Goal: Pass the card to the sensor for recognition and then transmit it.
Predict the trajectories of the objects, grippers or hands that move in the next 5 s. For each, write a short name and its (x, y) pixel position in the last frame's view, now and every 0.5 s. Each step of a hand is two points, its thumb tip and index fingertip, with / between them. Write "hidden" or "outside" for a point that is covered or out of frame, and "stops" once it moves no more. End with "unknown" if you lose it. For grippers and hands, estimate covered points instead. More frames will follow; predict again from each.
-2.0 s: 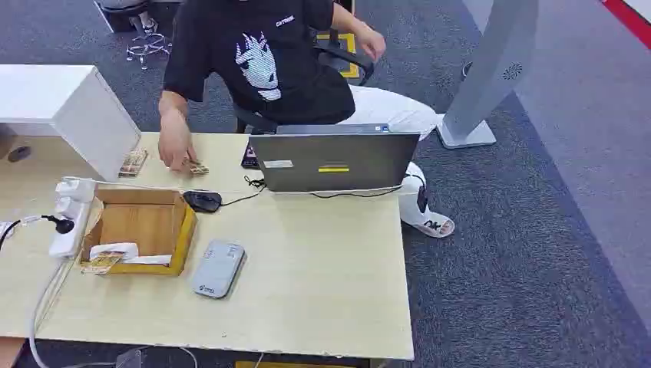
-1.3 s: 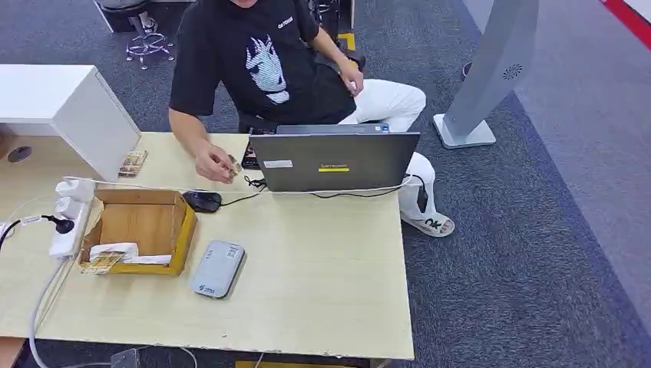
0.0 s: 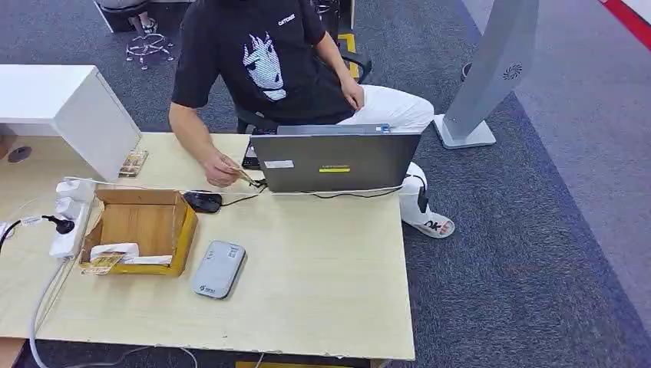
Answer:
yellow patterned card: (244, 177) (246, 181) (238, 182) (137, 151) (48, 137) (142, 73) (172, 117) (160, 142) (127, 183) (115, 206) (103, 206)
robot hand: outside outside outside outside outside outside (20, 255)/(0, 236) (51, 237)/(32, 195) (71, 225)/(54, 169) (71, 224)/(69, 178) (86, 214)/(81, 194)
human hand on the left: (237, 168)/(237, 176) (237, 169)/(237, 177) (230, 167)/(229, 176) (135, 137)/(128, 145) (57, 128)/(49, 113) (130, 73)/(116, 57) (161, 110)/(148, 100) (156, 127)/(146, 128) (135, 167)/(125, 171) (127, 195)/(116, 198) (128, 195)/(115, 195)
human hand on the right: (353, 103)/(359, 109) (353, 103)/(359, 109) (353, 103)/(359, 109) (365, 76)/(371, 83) outside outside (365, 3)/(379, 1) (359, 2)/(373, 1) stops

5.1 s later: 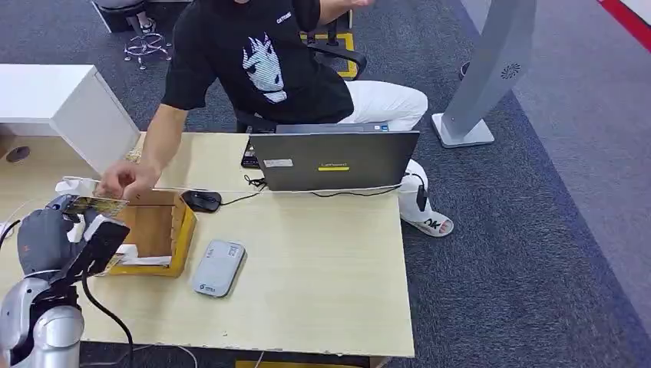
yellow patterned card: (99, 206) (106, 207) (152, 224) (161, 237) (171, 251) (184, 258) (194, 261) (200, 261) (205, 262) (204, 261) (163, 213)
robot hand: (91, 210)/(81, 198) (98, 210)/(85, 199) (146, 230)/(138, 215) (156, 241)/(151, 226) (166, 253)/(163, 237) (179, 259)/(176, 244) (190, 262)/(186, 247) (195, 262)/(192, 248) (200, 263)/(197, 249) (198, 262)/(196, 248) (155, 215)/(151, 203)
human hand on the left: (128, 194)/(115, 194) (165, 186)/(145, 190) (166, 160)/(151, 167) (159, 163)/(146, 168) (151, 166)/(141, 168) (148, 168)/(139, 171) (146, 184)/(138, 188) (138, 220)/(133, 227) (131, 255)/(128, 265) (102, 207)/(93, 222) (113, 181)/(109, 191)
human hand on the right: (357, 2)/(371, 2) (356, 17)/(367, 16) (323, 20)/(328, 23) outside outside outside outside outside outside outside outside

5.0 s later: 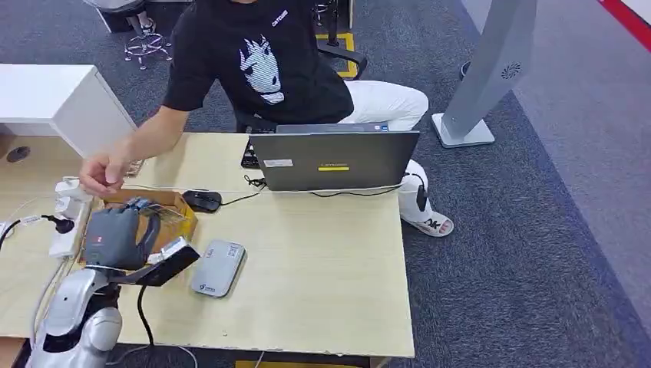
yellow patterned card: (163, 213) (120, 175) (190, 138) (216, 153) (233, 155) stops
robot hand: (155, 215)/(151, 203) (107, 180)/(101, 167) (96, 186)/(48, 131) (106, 218)/(71, 153) (111, 258)/(104, 192) (100, 292)/(113, 226) (91, 303)/(110, 236) (102, 301)/(117, 236) (116, 300)/(126, 236) (121, 294)/(131, 240) (124, 283)/(131, 247)
human hand on the left: (113, 181)/(109, 191) (128, 173)/(126, 192) (185, 141)/(191, 148) (222, 151)/(224, 166) (244, 156)/(247, 171) (248, 149)/(253, 172) (250, 145)/(255, 174) (249, 148)/(251, 173) (250, 145)/(256, 170) (248, 154)/(253, 174) (247, 162)/(249, 177)

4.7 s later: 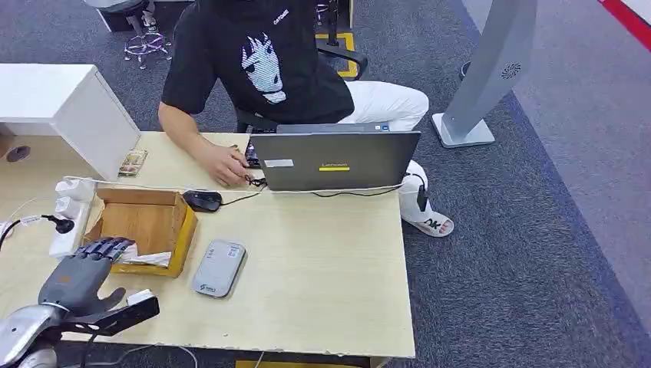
yellow patterned card: hidden hidden (144, 264) (143, 296) (141, 339) stops
yellow patterned card: (132, 163) (132, 163) (132, 163) (132, 163) (133, 179) (136, 218) (138, 258) (137, 261) (138, 261) (141, 258) (144, 255)
robot hand: (123, 291)/(133, 242) (124, 278)/(130, 250) (127, 272)/(131, 257) (131, 273)/(136, 261) (133, 271)/(135, 251) (138, 266)/(130, 226) (142, 261)/(126, 201) (136, 258)/(116, 196) (132, 260)/(111, 198) (128, 278)/(116, 212) (124, 295)/(121, 227)
human hand on the left: (246, 162)/(248, 177) (248, 162)/(249, 178) (249, 163)/(250, 178) (234, 158)/(233, 169) (200, 168)/(193, 174) (168, 211)/(158, 217) (135, 253)/(124, 260) (128, 254)/(114, 261) (155, 182)/(143, 196) (158, 182)/(146, 193) (161, 182)/(148, 189)

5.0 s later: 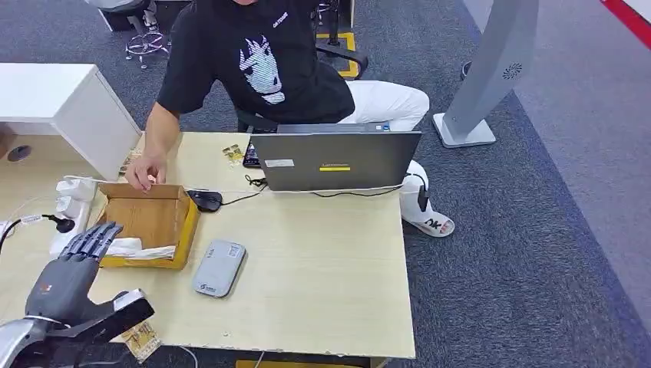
yellow patterned card: (144, 255) (144, 255) (144, 255) (144, 258) (145, 260) (148, 258) (148, 257) (148, 257) (129, 218) (106, 169) (90, 138)
robot hand: (124, 295)/(121, 227) (117, 296)/(116, 228) (115, 282)/(113, 217) (132, 278)/(129, 217) (141, 269)/(140, 226) (137, 255)/(141, 244) (137, 255)/(140, 244) (137, 255)/(140, 244) (117, 217)/(119, 204) (92, 169)/(93, 155) (75, 139)/(76, 124)
human hand on the left: (161, 182)/(148, 189) (161, 182)/(148, 189) (162, 182)/(148, 189) (161, 185)/(147, 192) (161, 187)/(146, 194) (161, 188)/(146, 195) (236, 130)/(239, 138) (253, 117)/(261, 127) (218, 120)/(224, 130) (173, 123)/(179, 133) (136, 127)/(139, 137)

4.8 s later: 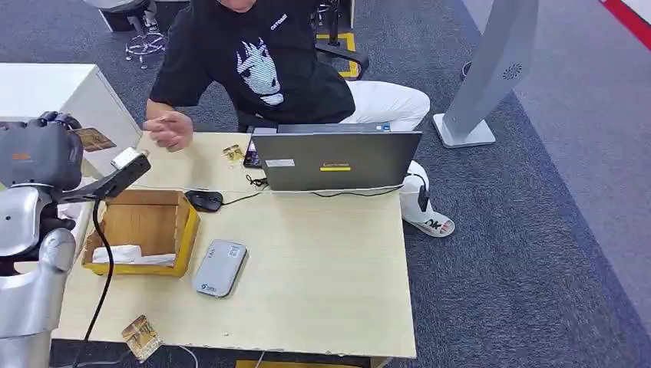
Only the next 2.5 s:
yellow patterned card: (92, 139) (89, 136) (86, 133) (131, 143) (208, 162) (231, 166)
robot hand: (76, 140)/(77, 125) (73, 137)/(74, 122) (70, 134)/(70, 118) (71, 137)/(57, 101) (73, 144)/(37, 74) (64, 154)/(14, 81)
human hand on the left: (146, 125)/(152, 135) (121, 130)/(121, 141) (96, 135)/(90, 146) (133, 146)/(127, 156) (212, 162)/(209, 169) (229, 167)/(227, 174)
human hand on the right: outside outside outside outside (274, 89)/(272, 114) (263, 110)/(267, 123)

